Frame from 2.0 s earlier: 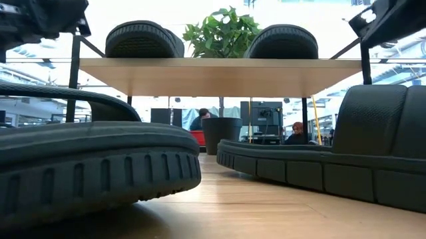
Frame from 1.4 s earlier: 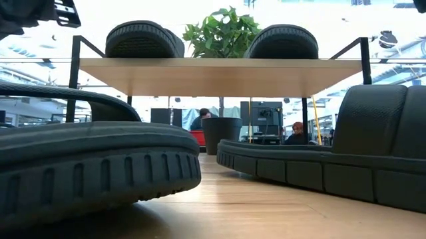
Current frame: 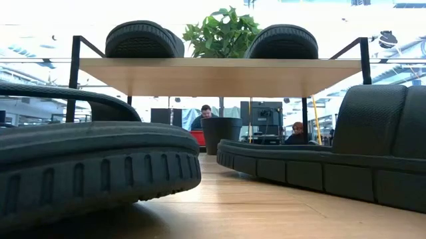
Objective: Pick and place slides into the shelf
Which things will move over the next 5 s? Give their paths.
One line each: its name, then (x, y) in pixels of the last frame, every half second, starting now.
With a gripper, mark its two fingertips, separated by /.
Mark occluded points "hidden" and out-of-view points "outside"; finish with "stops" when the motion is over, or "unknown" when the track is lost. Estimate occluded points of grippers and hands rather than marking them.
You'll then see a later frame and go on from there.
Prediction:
black slide sandal: (90, 157) (90, 157) (90, 157) (90, 157) (90, 157) (90, 157) (89, 141) (73, 90) (57, 40) (87, 37) (170, 44)
robot's left gripper: outside outside outside outside outside outside (23, 146)/outside outside outside outside outside

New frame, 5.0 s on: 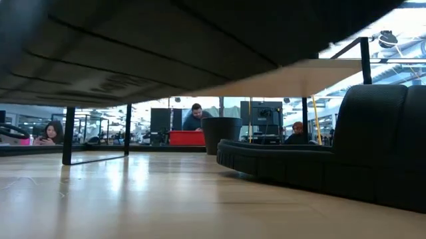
black slide sandal: (170, 44) (200, 40) (207, 40) (212, 40) (210, 38) (210, 40) (182, 41) (161, 46) (167, 71) (173, 97) (169, 114)
robot's right gripper: outside outside outside (236, 1)/outside outside outside outside outside (200, 57)/(200, 57) (194, 85)/(194, 85) (190, 131)/(190, 130)

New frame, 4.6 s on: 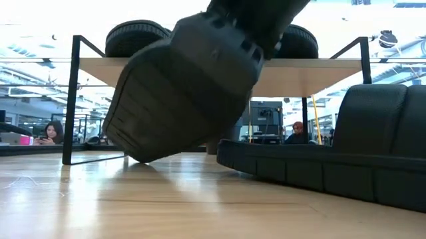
black slide sandal: (174, 102) (167, 117) (160, 132) (151, 148) stops
robot's left gripper: outside outside outside outside outside (105, 57)/(77, 50) (141, 22)/(131, 19) (110, 48)/(88, 47) (129, 70)/(82, 54) (147, 98)/(128, 102) (153, 110)/(145, 112)
robot's right gripper: (191, 95)/(192, 95) (187, 130)/(188, 129) (175, 137)/(178, 134) (142, 137)/(157, 123) outside outside outside outside outside outside outside

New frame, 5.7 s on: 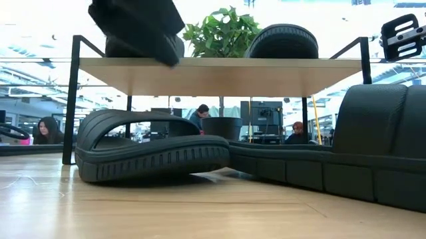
black slide sandal: (150, 147) (149, 147) (147, 147) (145, 145) (132, 138) (102, 112) (95, 84) (113, 131) (133, 144) (134, 146) (135, 147)
robot's left gripper: (175, 64)/(174, 39) (128, 97)/(124, 109) (128, 113)/(127, 149) (130, 105)/(130, 140) (136, 124)/(137, 132) (113, 101)/(113, 102) (120, 71)/(120, 71) (129, 115)/(129, 115) (139, 128)/(139, 128) (142, 122)/(140, 130) (147, 107)/(136, 138)

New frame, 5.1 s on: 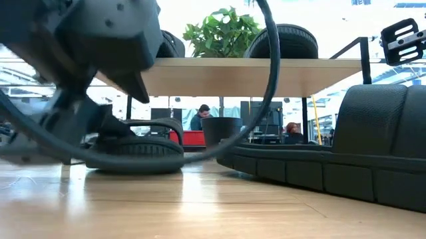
robot's left gripper: (146, 101)/(134, 134) (157, 43)/(147, 62) (114, 126)/(114, 126) (112, 159)/(112, 159) (96, 165)/(96, 165) (89, 156)/(87, 157) (111, 33)/(110, 33) outside outside outside outside

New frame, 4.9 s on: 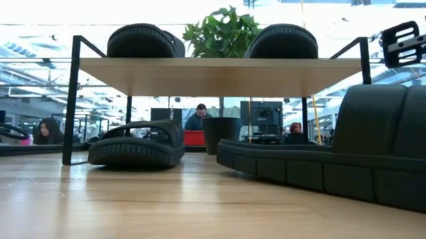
black slide sandal: (343, 153) (343, 153) (343, 153) (343, 153) (343, 153) (343, 153) (343, 153) (343, 153) (344, 152) (348, 136) (349, 116)
robot's right gripper: outside outside outside outside outside outside outside outside/(391, 62) outside/(346, 91) (397, 179)/(384, 170) (345, 80)/(345, 80)

